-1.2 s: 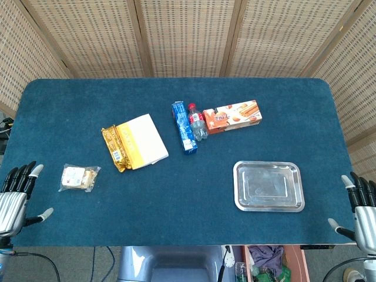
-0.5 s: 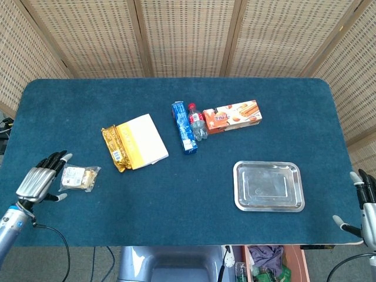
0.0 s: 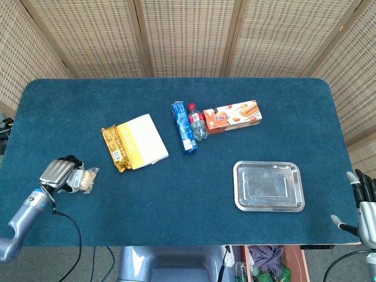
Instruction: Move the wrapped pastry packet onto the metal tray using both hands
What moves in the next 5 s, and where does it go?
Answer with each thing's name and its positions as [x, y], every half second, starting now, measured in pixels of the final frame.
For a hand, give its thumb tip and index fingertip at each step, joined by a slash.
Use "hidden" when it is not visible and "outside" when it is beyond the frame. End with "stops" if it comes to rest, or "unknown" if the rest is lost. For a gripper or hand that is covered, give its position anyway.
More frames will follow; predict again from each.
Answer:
clear wrapped pastry packet: [80, 179] [117, 178] [166, 184] [184, 187] [184, 187] [184, 187] [184, 187] [207, 177] [245, 173] [266, 184] [266, 187]
left robot hand: [74, 190]/[83, 166] [111, 188]/[120, 165] [157, 192]/[173, 163] [141, 184]/[155, 145] [78, 173]/[74, 129] [38, 186]/[21, 142] [40, 186]/[25, 143] [42, 187]/[27, 143] [45, 187]/[31, 144] [47, 188]/[34, 144] [48, 189]/[35, 145]
right robot hand: [331, 216]/[348, 173] [330, 216]/[346, 172] [329, 215]/[344, 172] [311, 211]/[315, 169] [258, 205]/[244, 171] [193, 203]/[174, 187] [182, 196]/[167, 181] [206, 186]/[192, 166] [248, 183]/[233, 158] [275, 191]/[260, 158] [281, 192]/[267, 150]

